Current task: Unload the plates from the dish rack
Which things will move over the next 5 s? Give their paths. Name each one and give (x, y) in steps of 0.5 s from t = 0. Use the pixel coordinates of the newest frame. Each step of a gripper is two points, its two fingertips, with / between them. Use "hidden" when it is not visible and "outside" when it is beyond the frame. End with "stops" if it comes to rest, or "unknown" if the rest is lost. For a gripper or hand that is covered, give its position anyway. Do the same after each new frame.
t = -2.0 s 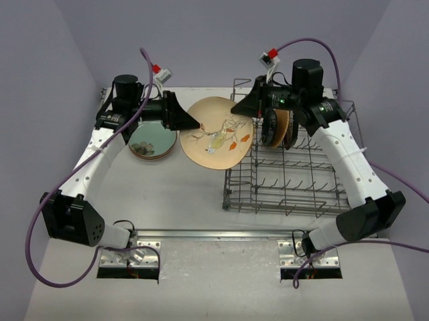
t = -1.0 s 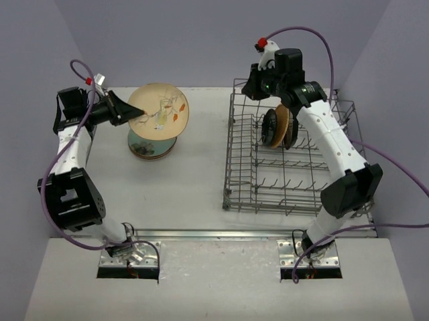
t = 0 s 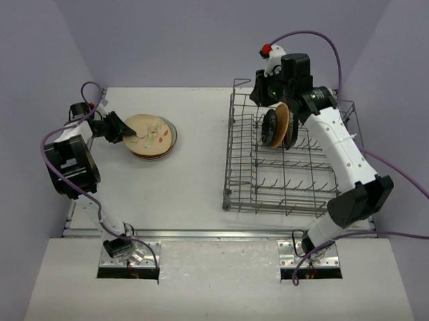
red-rimmed cream plate: (292, 129) (292, 129) (292, 129) (292, 129) (292, 129) (292, 129) (291, 128) (294, 120) (288, 110) (281, 101) (260, 108)
robot's left gripper: (133, 136)/(136, 133) (125, 139)/(138, 132) (121, 133)/(138, 127) (96, 90)/(121, 90) (97, 101)/(122, 100) (97, 102)/(122, 101) (97, 102)/(122, 101) (96, 102)/(122, 101) (94, 103)/(121, 101) (102, 101)/(129, 100) (144, 96)/(159, 106)
robot's right gripper: (252, 96)/(255, 95) (255, 97)/(258, 96) (266, 93)/(269, 93) (295, 102)/(305, 101) (294, 112)/(301, 111) (293, 120)/(298, 119) (294, 120)/(298, 120) (297, 111)/(301, 110) (295, 99)/(299, 98) (299, 92)/(304, 90) (261, 106)/(264, 104)

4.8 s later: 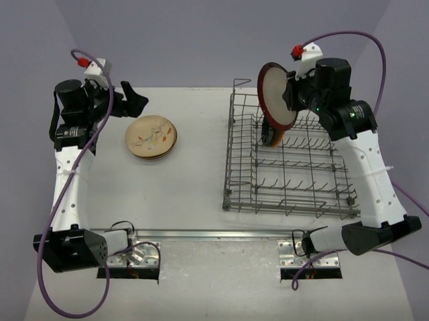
red-rimmed cream plate: (278, 96) (241, 121) (222, 130) (199, 122) (160, 114) (142, 119) (145, 127) (147, 132) stops
robot's left gripper: (125, 94)/(147, 100) (169, 111)/(177, 122) (200, 137)/(201, 141) (193, 141)/(193, 141) (155, 123)/(156, 122) (133, 132)/(134, 130) (136, 140)/(137, 138) (138, 142)/(142, 136) (129, 146)/(139, 139) (127, 142)/(140, 139) (127, 134)/(136, 132)
robot's right gripper: (285, 95)/(289, 93) (240, 128)/(242, 127) (228, 128)/(229, 127) (222, 129)/(227, 127) (232, 122)/(242, 117) (247, 116)/(261, 110) stops

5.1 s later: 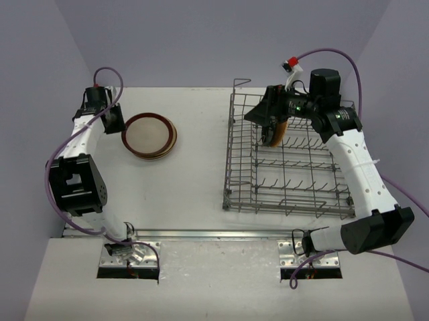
orange woven plate: (280, 126) (280, 126) (280, 126) (280, 126) (280, 126) (280, 126) (280, 124) (273, 109) (267, 87) (228, 120) (210, 135)
robot's left gripper: (122, 130)/(125, 129) (108, 129)/(113, 128) (115, 138)/(125, 137) (102, 118)/(114, 117) (120, 98)/(137, 101) (119, 103)/(138, 107) (114, 102)/(142, 108) (115, 104)/(142, 109) (136, 97)/(160, 105) (172, 108)/(183, 118) (189, 122)/(192, 129)
robot's right gripper: (246, 116)/(260, 112) (246, 116)/(261, 112) (246, 116)/(261, 112) (260, 110)/(280, 109) (286, 110)/(299, 111) (287, 118)/(293, 118) (287, 118)/(287, 118) (283, 99)/(283, 99) (284, 79)/(284, 79) (240, 115)/(240, 115) (225, 126)/(225, 126)

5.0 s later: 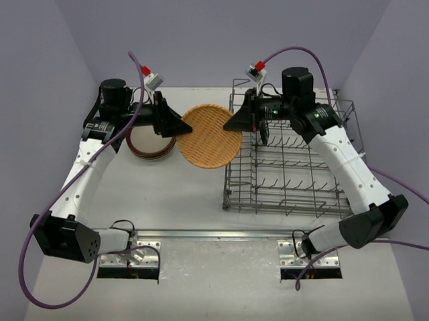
orange woven plate: (209, 136) (179, 127) (156, 125) (149, 130) (148, 133) stops
small black plate: (263, 127) (263, 127) (263, 127) (263, 127) (263, 127) (263, 127) (263, 127) (264, 127) (266, 126) (268, 122) (266, 97)
robot's left gripper: (189, 123)/(192, 129) (179, 124)/(179, 124) (141, 126)/(141, 126) (136, 130)/(136, 130) (127, 134)/(134, 129) (93, 112)/(117, 110) (96, 109)/(122, 107) (99, 116)/(124, 115) (100, 118)/(125, 116) (100, 118)/(126, 116) (106, 108)/(132, 108)
robot's right gripper: (224, 127)/(224, 127) (221, 125)/(235, 116) (240, 123)/(260, 115) (242, 124)/(262, 116) (245, 122)/(267, 115) (262, 126)/(286, 124) (257, 123)/(278, 121) (255, 126)/(269, 125) (272, 126)/(273, 126) (273, 119)/(274, 119) (273, 91)/(274, 90)

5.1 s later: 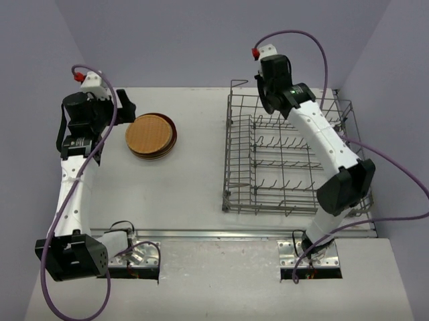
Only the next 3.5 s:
small black plate: (265, 93) (232, 112) (213, 135) (201, 134) (155, 121) (145, 129) (142, 132) (142, 132)
robot's left gripper: (110, 105)/(136, 106) (164, 106)/(173, 115) (187, 121)/(192, 131) (192, 130)/(192, 130) (146, 121)/(146, 120) (136, 130)/(138, 128) (106, 117)/(126, 113) (118, 105)/(144, 112)
robot's right gripper: (272, 90)/(274, 89) (238, 111)/(238, 110) (217, 132)/(217, 131) (206, 134)/(214, 127) (234, 123)/(250, 117) (238, 125)/(255, 119) (246, 118)/(267, 112) (283, 132)/(309, 128)

